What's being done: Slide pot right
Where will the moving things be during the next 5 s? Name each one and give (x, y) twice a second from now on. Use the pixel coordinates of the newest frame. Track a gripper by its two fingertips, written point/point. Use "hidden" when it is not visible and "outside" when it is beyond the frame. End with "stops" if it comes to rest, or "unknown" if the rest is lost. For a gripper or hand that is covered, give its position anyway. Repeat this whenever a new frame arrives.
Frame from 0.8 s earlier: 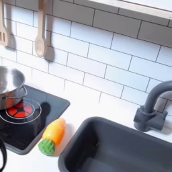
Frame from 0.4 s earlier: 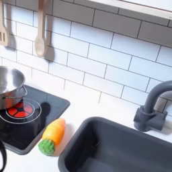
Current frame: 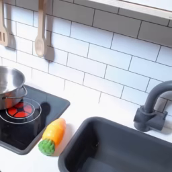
gripper: outside outside outside outside outside/(0, 99) outside/(7, 90) outside/(9, 80) outside/(9, 78) outside/(9, 76) outside/(9, 79) outside/(9, 82)

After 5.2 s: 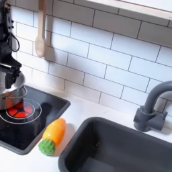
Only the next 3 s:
stainless steel pot: (0, 88) (1, 89) (7, 94) (15, 99) (22, 102) (28, 105) (28, 105)
gripper: outside/(9, 83) outside/(13, 89) (1, 92)/(20, 99) (12, 95)/(31, 103) (23, 98)/(42, 106) (27, 98)/(46, 107) (27, 84)/(47, 94)

